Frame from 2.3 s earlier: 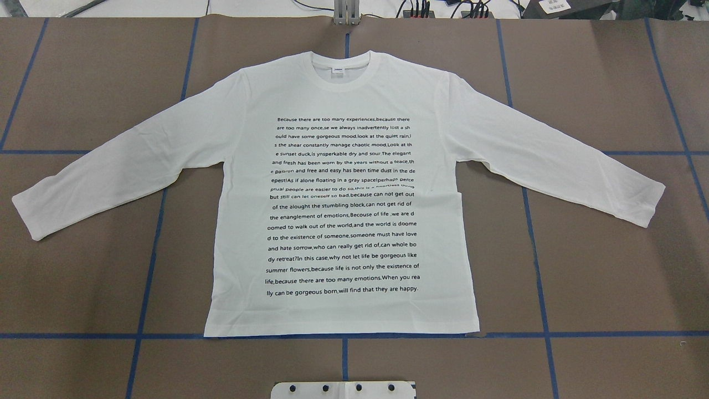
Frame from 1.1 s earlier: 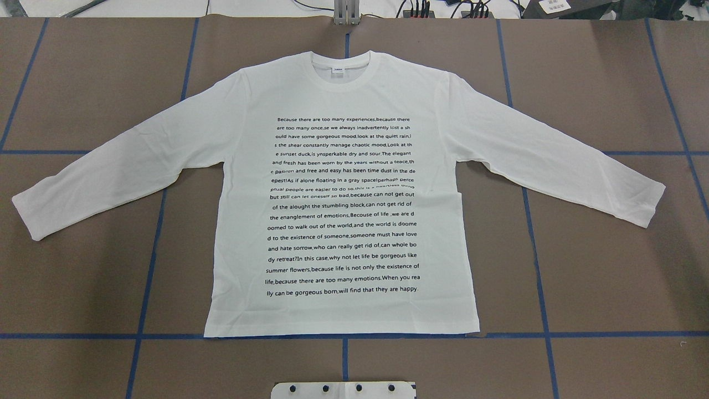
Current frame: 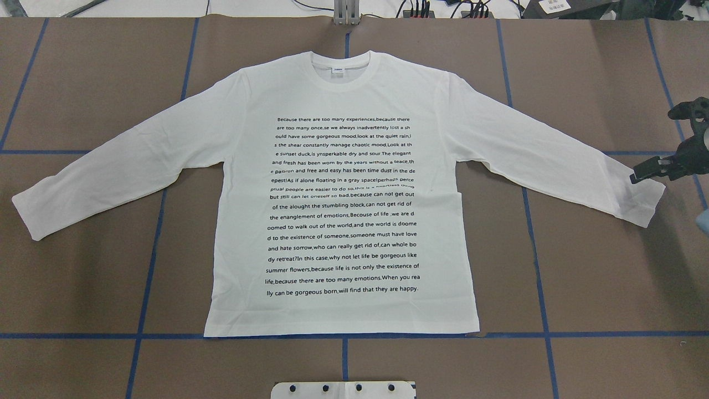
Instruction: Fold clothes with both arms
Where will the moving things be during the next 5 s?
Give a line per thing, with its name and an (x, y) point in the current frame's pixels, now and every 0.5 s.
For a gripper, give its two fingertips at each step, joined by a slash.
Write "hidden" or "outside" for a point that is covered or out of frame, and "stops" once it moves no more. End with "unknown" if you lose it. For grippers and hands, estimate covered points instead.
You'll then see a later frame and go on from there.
white long-sleeve printed shirt: (341, 192) (341, 192) (341, 192) (341, 192) (341, 192) (338, 192) (333, 192) (329, 192) (323, 193) stops
robot's right gripper: (633, 181)/(669, 178) (634, 185)/(669, 182) (641, 192)/(675, 190) (646, 193)/(659, 192) (649, 187)/(650, 187) (632, 165)/(633, 165) (542, 117)/(543, 117) (441, 97)/(442, 97) (370, 61)/(371, 61) (299, 97)/(300, 97) (281, 122)/(283, 122)

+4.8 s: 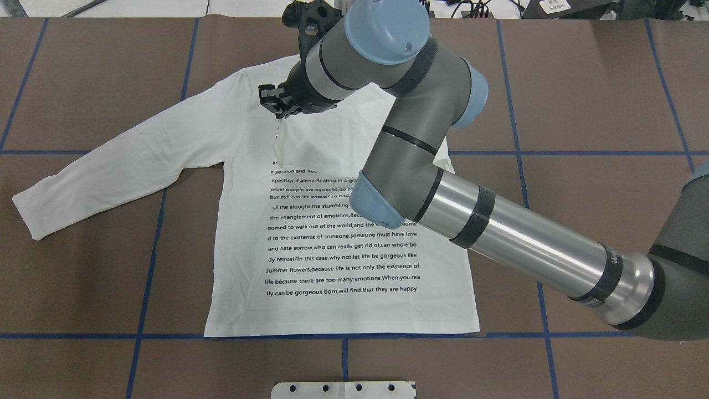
robot's left gripper: outside outside outside outside outside outside/(16, 152) (2, 187)/(39, 185) (3, 194)/(41, 191) outside/(36, 193) (2, 198)/(36, 195) (6, 198)/(35, 196)
robot's right gripper: (280, 113)/(281, 113) (279, 129)/(280, 129) (255, 146)/(260, 146) (228, 154)/(267, 153) (274, 147)/(319, 147) (392, 140)/(436, 140) (477, 144)/(521, 138) (502, 145)/(545, 138) stops

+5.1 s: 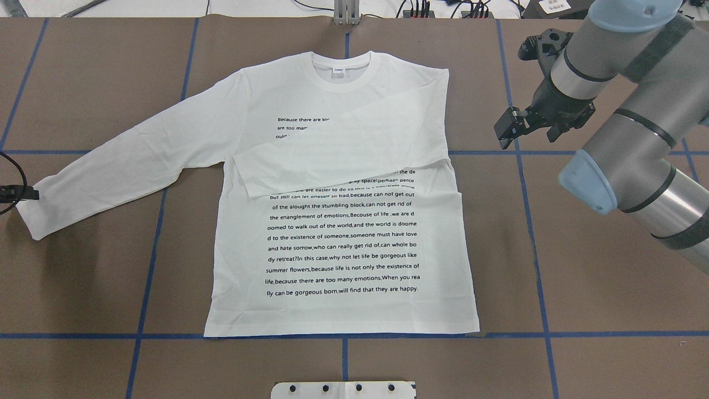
white long-sleeve printed shirt: (319, 196) (319, 196) (319, 196) (319, 196) (319, 196) (322, 195) (328, 196) (335, 198) (342, 200) stops
robot's left gripper: (6, 198)/(35, 196) (8, 199)/(34, 197) (14, 198)/(31, 197) (23, 197)/(27, 196) (34, 190)/(34, 190) (65, 163)/(66, 163) (139, 113)/(139, 113) (249, 68)/(250, 68) (337, 50)/(337, 50) (376, 94)/(376, 93) (393, 115)/(394, 114)
robot's right gripper: (503, 146)/(547, 139) (503, 146)/(547, 140) (503, 146)/(547, 139) (505, 146)/(548, 140) (511, 144)/(555, 139) (549, 143)/(594, 137) (609, 147)/(654, 138) (639, 154)/(684, 145) (644, 157)/(689, 149) (646, 160)/(690, 152) (641, 159)/(683, 151)

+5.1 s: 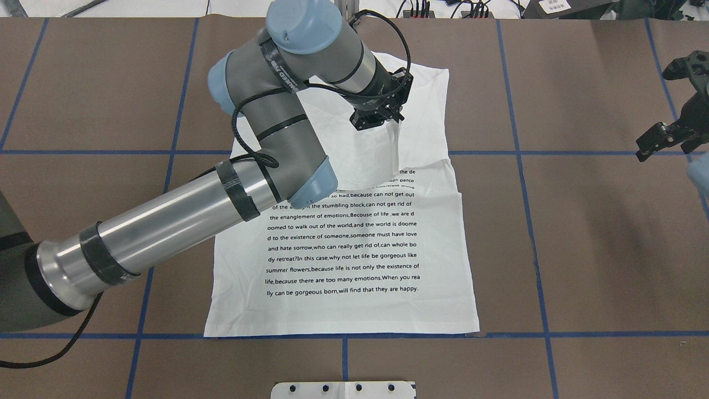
robot's left gripper: (398, 120)/(399, 120) (423, 156)/(423, 155) (423, 169)/(441, 154) (378, 181)/(413, 157) (287, 190)/(325, 173) (224, 207)/(265, 201) (198, 217)/(239, 213) stops
robot's right gripper: (640, 158)/(682, 151) (630, 150)/(671, 142) (620, 139)/(661, 131) (609, 138)/(651, 132) (571, 172)/(614, 170) (521, 220)/(564, 222) (470, 286)/(514, 293) (454, 315)/(498, 321) (449, 318)/(487, 324) (454, 318)/(488, 323) (457, 319)/(489, 324)

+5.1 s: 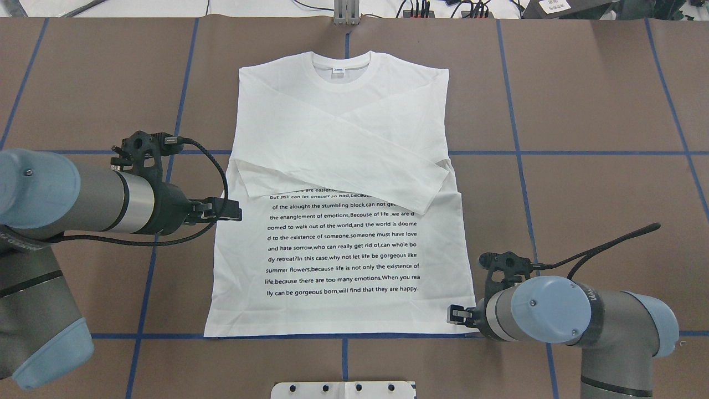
robot's left gripper: (197, 218)/(239, 215) (197, 218)/(239, 215) (197, 219)/(239, 215) (197, 222)/(239, 218) (214, 285)/(256, 277) (210, 322)/(253, 312) (203, 325)/(245, 315) (202, 325)/(241, 316) (200, 326)/(233, 318) stops
robot's right gripper: (457, 319)/(488, 324) (458, 321)/(486, 325) (468, 324)/(472, 325) (464, 323)/(466, 324) (461, 315)/(464, 315) (460, 309)/(463, 309) (460, 305)/(462, 306) (461, 303)/(463, 303) (463, 298)/(466, 299) stops

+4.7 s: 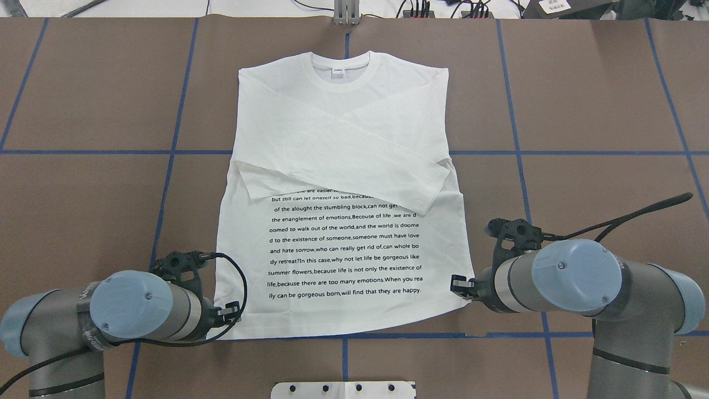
white long-sleeve printed shirt: (342, 199) (342, 199) (342, 198) (342, 198) (342, 196) (342, 190) (342, 166) (343, 152) (345, 137) (344, 131) (341, 126)
robot's left gripper: (206, 326)/(232, 319) (205, 326)/(231, 320) (213, 325)/(226, 322) (221, 324)/(224, 323) (222, 320)/(224, 320) (223, 288)/(224, 288) (216, 244)/(218, 244) (220, 200)/(221, 199) (214, 137)/(215, 136) (228, 94)/(229, 93) (230, 76)/(231, 75)
robot's right gripper: (466, 294)/(468, 295) (466, 293)/(468, 294) (467, 291)/(469, 292) (467, 290)/(470, 291) (468, 287)/(471, 287) (466, 270)/(469, 271) (471, 233)/(474, 234) (466, 181)/(468, 183) (469, 123)/(471, 125) (461, 101)/(463, 102) (446, 84)/(448, 85)

